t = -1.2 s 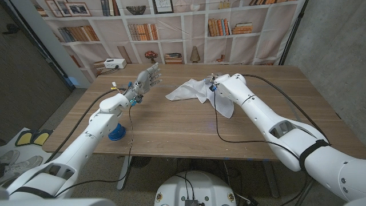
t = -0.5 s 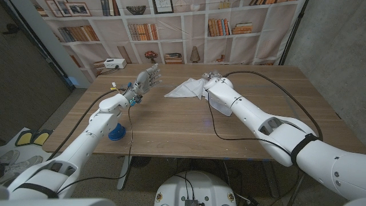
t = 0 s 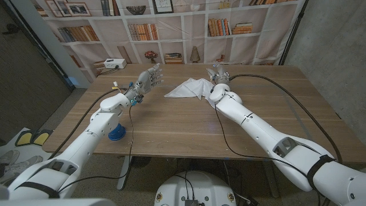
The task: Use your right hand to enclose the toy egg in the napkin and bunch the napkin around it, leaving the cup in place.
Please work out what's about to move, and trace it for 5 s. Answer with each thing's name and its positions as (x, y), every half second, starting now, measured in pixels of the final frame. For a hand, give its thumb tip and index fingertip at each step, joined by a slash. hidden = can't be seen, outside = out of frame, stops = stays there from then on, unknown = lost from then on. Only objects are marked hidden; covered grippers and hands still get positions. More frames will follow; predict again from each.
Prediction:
white cloth napkin: (200, 92) (200, 92) (200, 92) (200, 92) (200, 92) (199, 93) (199, 93) (198, 93) (195, 91) (192, 88) (189, 86)
right robot hand: (208, 70)/(215, 65) (210, 75)/(222, 70) (210, 84)/(226, 78) (212, 94)/(228, 85) (213, 105)/(227, 96) (215, 106)/(227, 97) (218, 107)/(228, 98) (220, 108)/(228, 99) (214, 96)/(220, 88) (208, 84)/(213, 78) (202, 72)/(205, 67)

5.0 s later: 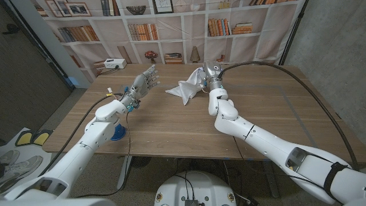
left robot hand: (154, 65)/(157, 71) (150, 67)/(153, 73) (147, 68)/(151, 74) (146, 68)/(150, 74) (146, 68)/(150, 74) (145, 69)/(149, 74) (145, 69)/(149, 74) (145, 69)/(149, 74) (144, 68)/(148, 73) (143, 67)/(147, 72) (140, 66)/(145, 72)
right robot hand: (202, 72)/(205, 67) (190, 72)/(192, 67) (186, 75)/(186, 69) (184, 77)/(187, 69) (179, 77)/(188, 68) (184, 82)/(189, 71) (186, 80)/(185, 68) (182, 76)/(183, 67) (177, 68)/(181, 63) (184, 64)/(186, 59) (196, 65)/(197, 56)

